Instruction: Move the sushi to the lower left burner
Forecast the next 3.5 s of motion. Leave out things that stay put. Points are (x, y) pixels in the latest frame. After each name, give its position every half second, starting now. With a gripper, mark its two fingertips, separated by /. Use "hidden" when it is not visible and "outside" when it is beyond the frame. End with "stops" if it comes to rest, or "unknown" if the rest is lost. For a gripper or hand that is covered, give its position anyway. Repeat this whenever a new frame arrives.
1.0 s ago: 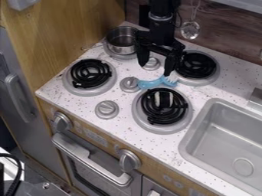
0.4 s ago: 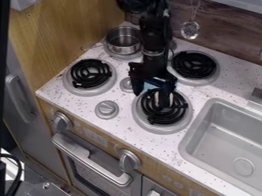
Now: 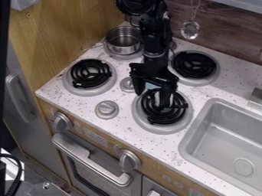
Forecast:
black and white sushi roll: (164, 99) (164, 100) (164, 100) (163, 96) (160, 90) (118, 61) (97, 63) (91, 68)
black robot gripper: (139, 95)/(164, 106) (143, 100)/(169, 108) (148, 104)/(173, 111) (150, 102)/(173, 107) (151, 95)/(168, 98) (110, 68)/(125, 70) (87, 69)/(103, 72) (79, 73)/(102, 75)

